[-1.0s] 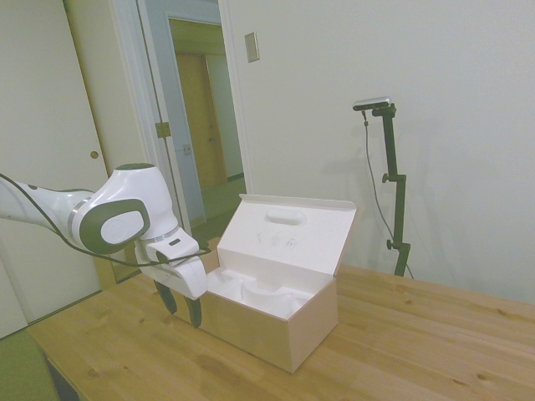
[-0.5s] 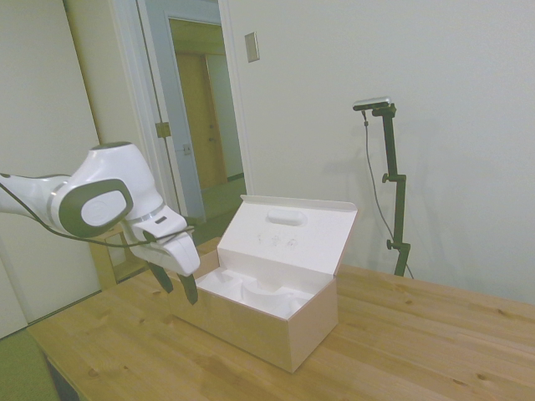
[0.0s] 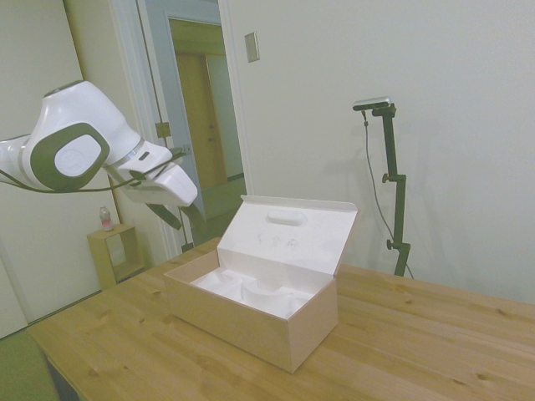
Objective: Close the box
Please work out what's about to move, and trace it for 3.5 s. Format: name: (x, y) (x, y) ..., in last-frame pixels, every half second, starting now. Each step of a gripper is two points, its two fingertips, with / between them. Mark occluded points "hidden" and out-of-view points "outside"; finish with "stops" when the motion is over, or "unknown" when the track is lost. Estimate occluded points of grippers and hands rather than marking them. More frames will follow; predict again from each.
gripper: (203, 232)/(180, 228) (235, 180)/(212, 182) (269, 156)/(246, 159) (301, 151)/(278, 154) (319, 160)/(297, 163) (335, 180)/(313, 181) (341, 195)/(319, 195) (326, 212)/(305, 208)

